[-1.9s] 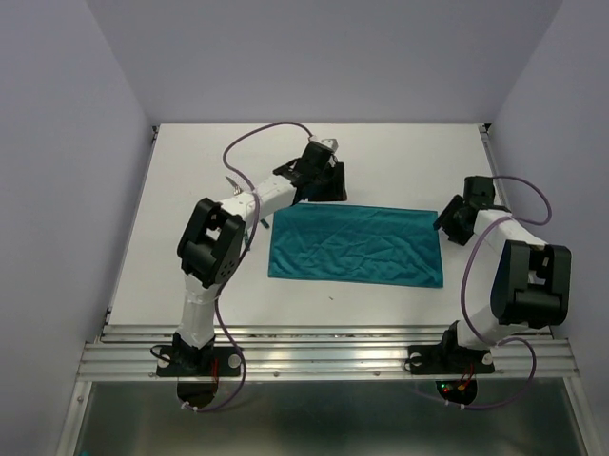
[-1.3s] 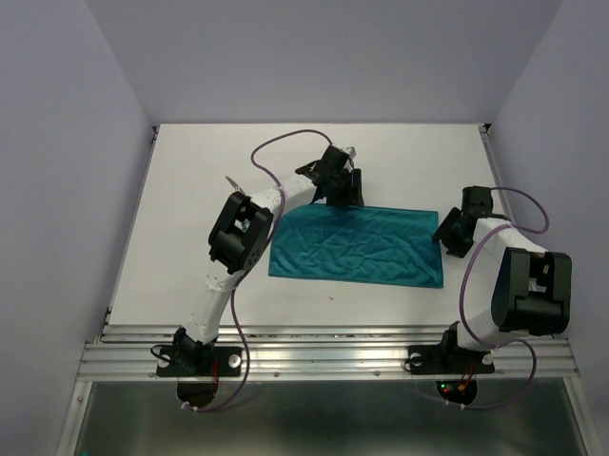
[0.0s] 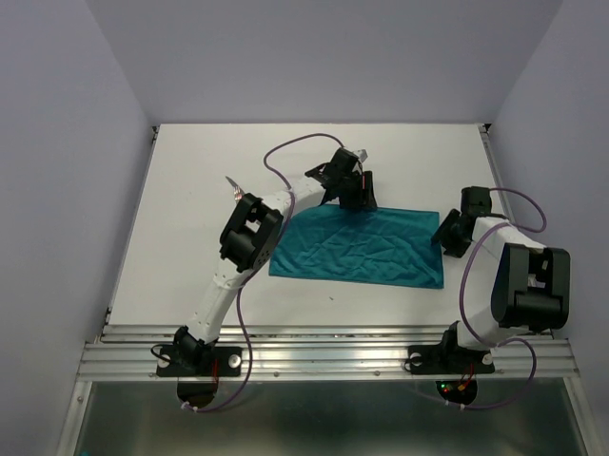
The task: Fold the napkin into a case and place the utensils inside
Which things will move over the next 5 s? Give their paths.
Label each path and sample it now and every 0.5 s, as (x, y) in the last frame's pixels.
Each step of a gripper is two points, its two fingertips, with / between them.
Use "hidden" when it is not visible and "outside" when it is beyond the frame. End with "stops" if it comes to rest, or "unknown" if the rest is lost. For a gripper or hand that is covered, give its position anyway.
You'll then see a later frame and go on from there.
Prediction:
teal cloth napkin: (356, 244) (356, 244) (357, 243) (356, 243) (355, 242) (352, 242) (345, 241) (334, 241) (327, 242) stops
robot's left gripper: (362, 208)/(376, 207) (362, 208)/(377, 207) (362, 208)/(377, 207) (359, 207)/(374, 207) (346, 180)/(362, 179) (313, 213)/(329, 212) (307, 224)/(323, 222) (306, 223)/(322, 221) (281, 229)/(298, 225) (274, 239)/(288, 237) (272, 243)/(280, 241)
robot's right gripper: (434, 244)/(445, 252) (437, 245)/(439, 246) (437, 240)/(437, 240) (434, 224)/(434, 224) (427, 221)/(427, 221) (427, 222)/(427, 222) (395, 217)/(395, 217) (349, 223)/(349, 223) (334, 226)/(334, 226) stops

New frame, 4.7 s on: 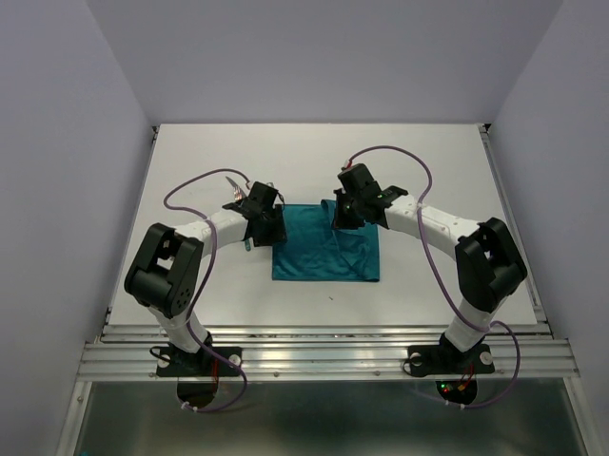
teal cloth napkin: (325, 242) (329, 242) (332, 242) (343, 242) (348, 243) (345, 241) (342, 245) (341, 247) (336, 248) (331, 248) (327, 249)
robot's left gripper: (272, 243)/(285, 240) (277, 243)/(281, 242) (293, 242)/(294, 242) (314, 240)/(314, 240) (327, 241)/(327, 241) (321, 244)/(321, 244) (314, 249)/(314, 249) (311, 251)/(311, 251) (292, 247)/(292, 247) stops
robot's right gripper: (334, 225)/(334, 225) (334, 225)/(334, 225) (334, 225)/(334, 225) (337, 223)/(337, 223) (342, 221)/(342, 221) (338, 216)/(338, 216) (333, 223)/(333, 223) (329, 226)/(329, 226) (327, 230)/(327, 230) (316, 226)/(316, 226) (302, 228)/(302, 228)

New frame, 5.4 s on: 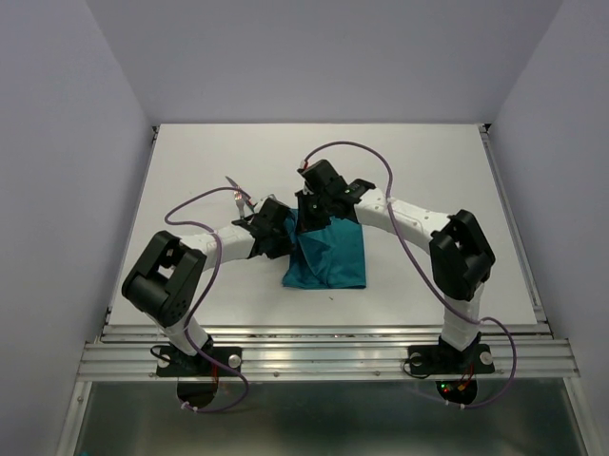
robot's left gripper: (289, 250)/(289, 250) (290, 250)/(290, 250) (288, 251)/(288, 251) (256, 246)/(260, 244) (294, 226)/(301, 224) (331, 248)/(337, 248) (330, 256)/(337, 256) (328, 258)/(334, 258) (302, 280)/(309, 280) (292, 262)/(299, 262) (291, 229)/(297, 228)
robot's right gripper: (295, 232)/(295, 232) (288, 232)/(288, 232) (284, 234)/(299, 233) (336, 214)/(352, 216) (348, 244)/(362, 245) (350, 248)/(363, 249) (352, 244)/(363, 246) (359, 244)/(359, 244) (362, 240)/(362, 240) (363, 239)/(363, 239) (374, 232)/(374, 232)

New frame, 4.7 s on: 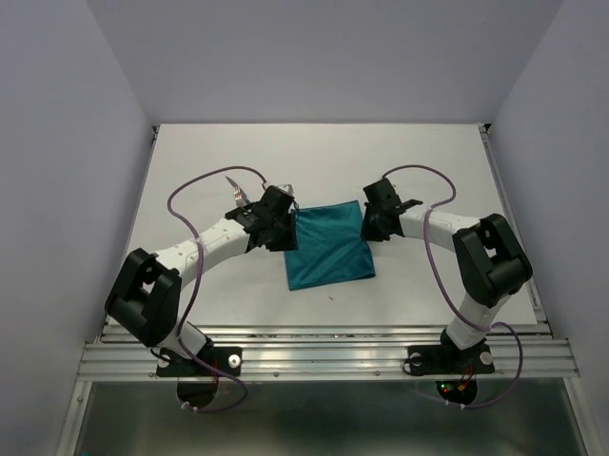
robot's left gripper: (290, 247)/(297, 247) (295, 219)/(301, 218) (294, 202)/(300, 200) (293, 199)/(299, 198) (277, 178)/(284, 177) (239, 224)/(252, 220) (241, 220)/(254, 215) stops
robot's right gripper: (366, 237)/(366, 237) (371, 231)/(382, 233) (371, 206)/(372, 206) (371, 199)/(372, 199) (333, 217)/(340, 217) (297, 268)/(306, 263) (300, 271)/(304, 269) (297, 270)/(305, 266) stops

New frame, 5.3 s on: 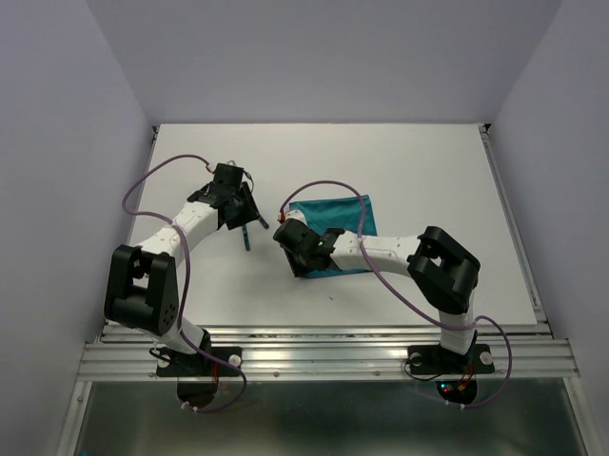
robot's left gripper: (245, 222)/(258, 217) (245, 222)/(258, 217) (245, 222)/(258, 217) (246, 223)/(259, 218) (247, 223)/(260, 219) (248, 223)/(261, 219) (248, 224)/(261, 219) (249, 224)/(261, 220) (254, 224)/(267, 220) (290, 210)/(301, 208) (306, 202)/(315, 201)
robot's right gripper: (296, 267)/(302, 264) (298, 265)/(299, 265) (300, 261)/(300, 261) (305, 254)/(305, 254) (327, 221)/(327, 221) (344, 213)/(344, 213) (350, 202)/(350, 202) (357, 199)/(357, 199) (354, 197)/(363, 198) (368, 199)/(376, 201) (368, 199)/(376, 200)

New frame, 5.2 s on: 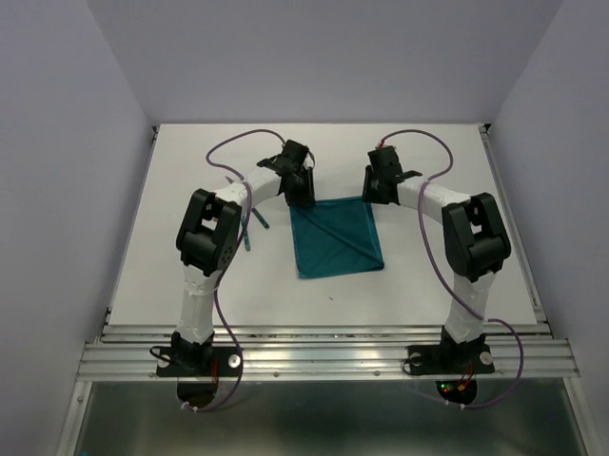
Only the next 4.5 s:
robot's left gripper: (305, 205)/(314, 204) (303, 203)/(312, 202) (303, 203)/(312, 202) (302, 203)/(311, 202) (301, 204)/(311, 203) (299, 200)/(308, 198) (299, 199)/(308, 198) (296, 199)/(305, 198) (294, 207)/(301, 206) (298, 206)/(305, 205)
robot's right gripper: (367, 197)/(374, 198) (362, 199)/(369, 200) (365, 200)/(365, 200) (365, 196)/(365, 196) (365, 190)/(365, 190) (366, 190)/(366, 190) (366, 190)/(366, 190) (377, 209)/(383, 210) (375, 252)/(375, 252) (375, 256)/(375, 256)

